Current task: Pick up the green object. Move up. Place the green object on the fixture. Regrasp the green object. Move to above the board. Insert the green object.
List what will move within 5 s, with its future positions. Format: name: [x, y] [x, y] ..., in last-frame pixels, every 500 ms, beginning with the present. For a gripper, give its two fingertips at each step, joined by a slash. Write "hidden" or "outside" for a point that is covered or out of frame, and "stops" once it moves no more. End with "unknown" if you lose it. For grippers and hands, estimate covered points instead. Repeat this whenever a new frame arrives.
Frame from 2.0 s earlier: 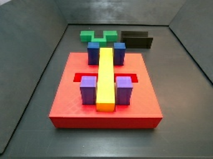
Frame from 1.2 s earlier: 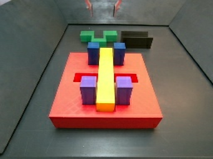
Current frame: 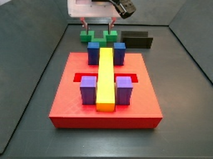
green bridge-shaped block: [99, 38] [99, 38] [99, 38] [99, 38] [98, 38] [96, 38] [97, 38] [98, 36] [99, 30] [104, 22] [117, 12]
gripper: [108, 33]/[88, 34] [107, 38]/[87, 38] [107, 40]/[87, 40] [106, 43]/[87, 43] [106, 43]/[87, 43] [101, 43]/[92, 44] [102, 43]/[93, 43] [104, 42]/[95, 42] [104, 31]/[94, 32] [109, 24]/[99, 24] [124, 8]/[113, 8]

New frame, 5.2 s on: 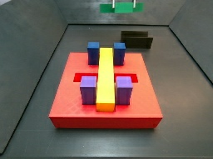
green bridge-shaped block: [122, 8] [132, 8] [137, 12] [141, 18] [141, 24] [139, 29] [139, 32] stops
gripper: [129, 7]/[118, 7] [139, 4]/[128, 5] [144, 5]/[134, 7] [150, 15]/[140, 16] [148, 23]/[138, 24] [147, 28]/[137, 28] [152, 30]/[130, 30] [153, 28]/[131, 29] [155, 13]/[132, 16] [156, 11]/[133, 15] [158, 8]/[135, 9]

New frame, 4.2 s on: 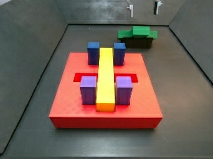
gripper: [155, 13]/[132, 16] [157, 10]/[134, 13] [159, 8]/[136, 8] [163, 14]/[139, 13] [156, 21]/[134, 21] [153, 26]/[131, 27] [152, 31]/[131, 32] [153, 32]/[132, 33] [147, 32]/[138, 33] [148, 31]/[139, 31] [149, 29]/[139, 30]

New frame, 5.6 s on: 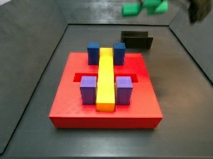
green bridge-shaped block: [145, 7] hidden hidden hidden [115, 0] [111, 2] [110, 11] [110, 33] [108, 46] [105, 52] [105, 54]
gripper: [154, 4]/[143, 5] outside outside outside outside outside outside [119, 14]/[99, 14] [116, 34]/[98, 35] [113, 38]/[95, 38] [112, 41]/[95, 41]

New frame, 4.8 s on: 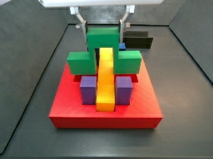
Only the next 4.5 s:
green bridge-shaped block: [104, 54] [105, 54] [103, 57] [103, 60] [107, 63] [107, 64] [107, 64] [106, 65] [105, 66] [105, 69]
gripper: [112, 40]/[95, 41] [113, 41]/[96, 41] [111, 44]/[95, 44] [111, 48]/[94, 48] [115, 51]/[99, 52] [115, 53]/[99, 53] [115, 53]/[99, 53] [115, 53]/[99, 53] [112, 54]/[96, 54] [113, 62]/[97, 61]

